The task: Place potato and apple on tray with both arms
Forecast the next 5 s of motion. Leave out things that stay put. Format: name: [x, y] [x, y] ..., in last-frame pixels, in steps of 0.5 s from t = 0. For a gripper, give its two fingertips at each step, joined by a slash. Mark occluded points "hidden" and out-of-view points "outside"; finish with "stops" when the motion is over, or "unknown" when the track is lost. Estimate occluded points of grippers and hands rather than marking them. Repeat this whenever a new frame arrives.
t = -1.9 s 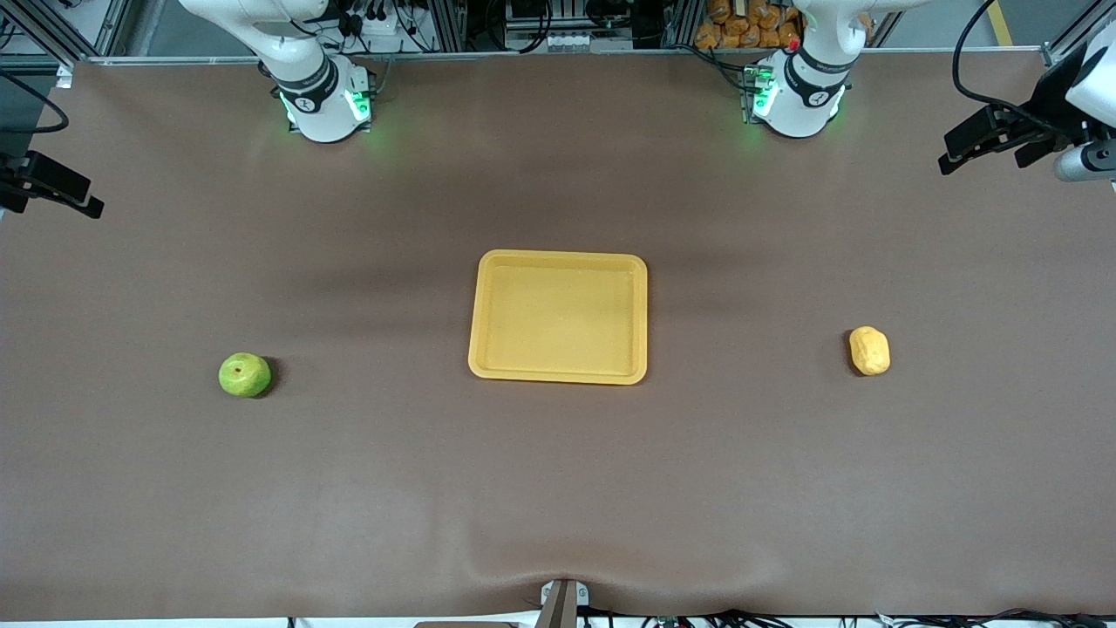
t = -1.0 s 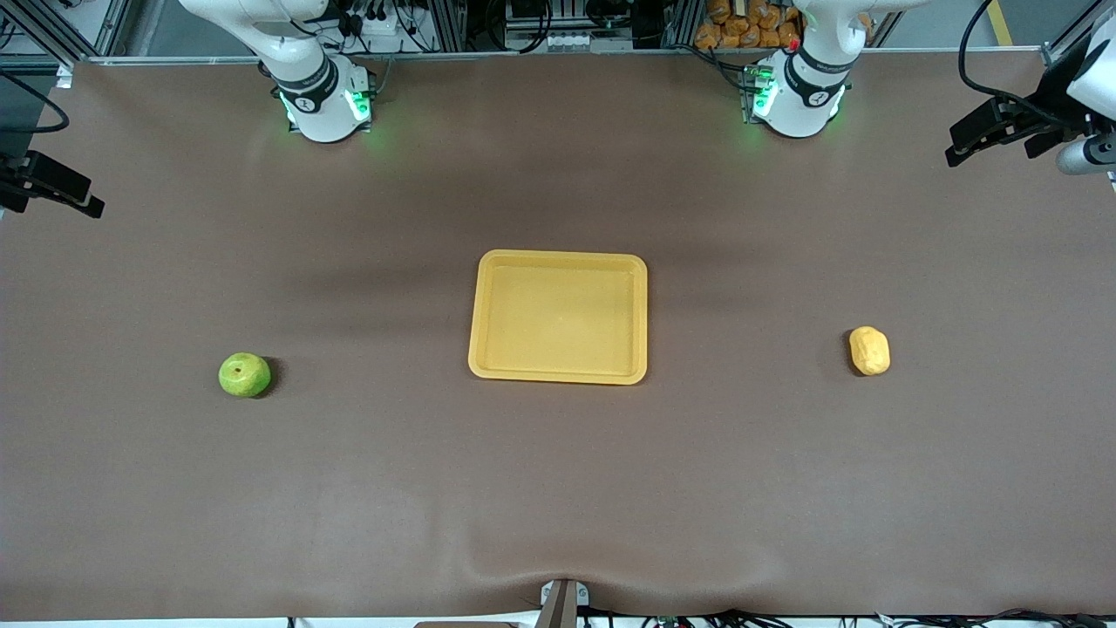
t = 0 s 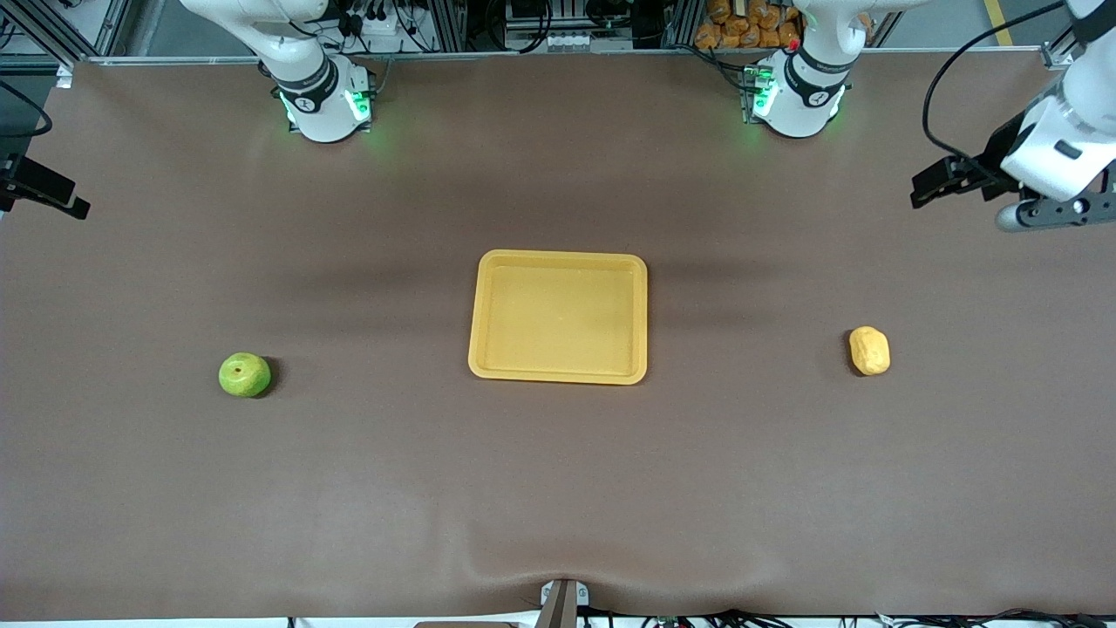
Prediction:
green apple: [244, 375] [244, 375] [244, 375] [244, 375] [244, 375] [244, 375] [244, 375] [244, 373] [243, 372] [237, 376] [214, 397]
yellow potato: [868, 351] [868, 351] [868, 351] [868, 351] [868, 351] [868, 351] [868, 351] [866, 352] [856, 357] [809, 348] [715, 329]
robot's left gripper: [919, 208]/[987, 199] [905, 247]/[966, 237] [903, 296]/[958, 286] [887, 335]/[936, 326] [873, 343]/[920, 335] [862, 358]/[908, 350] [857, 361]/[899, 355] [853, 360]/[890, 355] [851, 366]/[879, 363] [799, 355]/[830, 354] [712, 336]/[742, 336]
robot's right gripper: [16, 205]/[85, 212] [44, 225]/[110, 232] [91, 303]/[150, 310] [129, 374]/[182, 382] [178, 379]/[225, 387] [197, 380]/[242, 387] [207, 380]/[250, 387] [214, 374]/[257, 381] [220, 371]/[262, 377] [219, 375]/[257, 381] [188, 396]/[231, 399]

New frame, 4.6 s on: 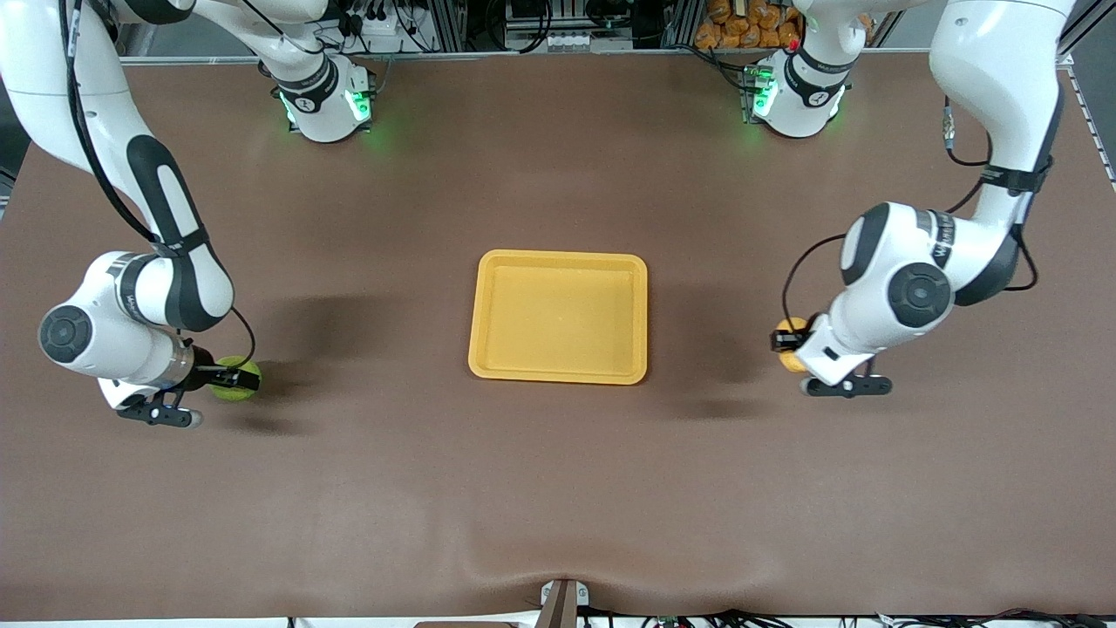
green apple: [234, 379] [209, 401] [289, 378] [372, 350] [441, 321] hidden hidden hidden hidden hidden hidden
yellow potato: [795, 345] [696, 325] hidden hidden hidden hidden hidden hidden [626, 291] stops
robot's left gripper: [786, 353]/[816, 352] [691, 330]/[722, 330] [622, 296]/[651, 294] [610, 291]/[637, 289] [610, 294]/[637, 292] [605, 300]/[647, 295] [630, 318]/[679, 307] [708, 322]/[765, 314] [818, 303]/[884, 293] [903, 278]/[973, 262] [961, 250]/[1036, 230]
robot's right gripper: [215, 378]/[254, 384] [189, 403]/[232, 406] [255, 397]/[296, 395] [357, 357]/[399, 346] [431, 325]/[466, 296] [452, 332]/[477, 293] [468, 333]/[488, 293] [487, 332]/[502, 292] [505, 334]/[516, 296] stops

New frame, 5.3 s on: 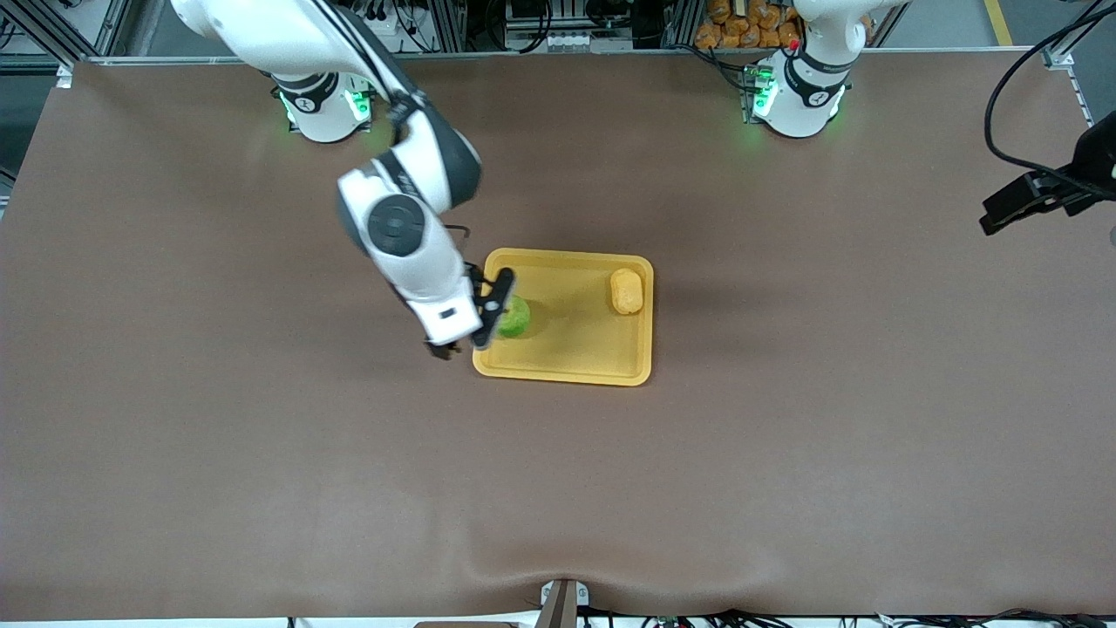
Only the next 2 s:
robot's left gripper: [993, 231]/[1072, 212] [1022, 200]/[1107, 183] [1006, 175]/[1089, 160] [1001, 179]/[1082, 165] [974, 171]/[1052, 162]
robot's right gripper: [454, 347]/[474, 301] [292, 339]/[335, 291] [111, 312]/[171, 274] [51, 262]/[121, 240] [41, 195]/[108, 198]

